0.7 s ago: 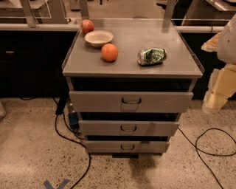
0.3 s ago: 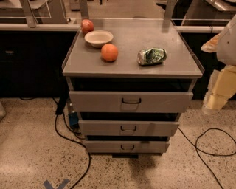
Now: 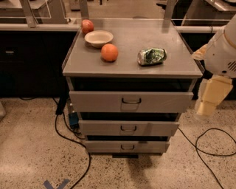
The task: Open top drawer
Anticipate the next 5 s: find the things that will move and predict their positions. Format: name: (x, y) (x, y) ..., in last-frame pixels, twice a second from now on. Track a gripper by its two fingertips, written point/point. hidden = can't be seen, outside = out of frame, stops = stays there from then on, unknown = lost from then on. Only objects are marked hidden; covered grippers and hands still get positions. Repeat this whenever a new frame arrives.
robot gripper: (192, 56)/(201, 117) (178, 72)/(186, 130) (168, 84)/(175, 138) (163, 91)/(170, 142) (160, 89)/(166, 139) (157, 88)/(163, 134) (154, 88)/(159, 129) (154, 90)/(159, 129) (151, 90)/(156, 128) (148, 91)/(153, 127) (147, 91)/(153, 126)

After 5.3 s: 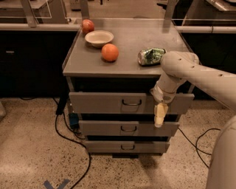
gray drawer with metal handle: (132, 103) (132, 107) (132, 109) (132, 109) (132, 111) (132, 115) (132, 118) (133, 120) (133, 126) (134, 126) (134, 127)
robot gripper: (151, 93)/(157, 127) (157, 99)/(168, 131) (159, 102)/(171, 133) (159, 103)/(171, 135) (160, 107)/(173, 138) (162, 112)/(176, 142) (164, 116)/(179, 147) (170, 124)/(190, 161) (177, 133)/(201, 170) (178, 135)/(200, 173) (178, 137)/(201, 178)

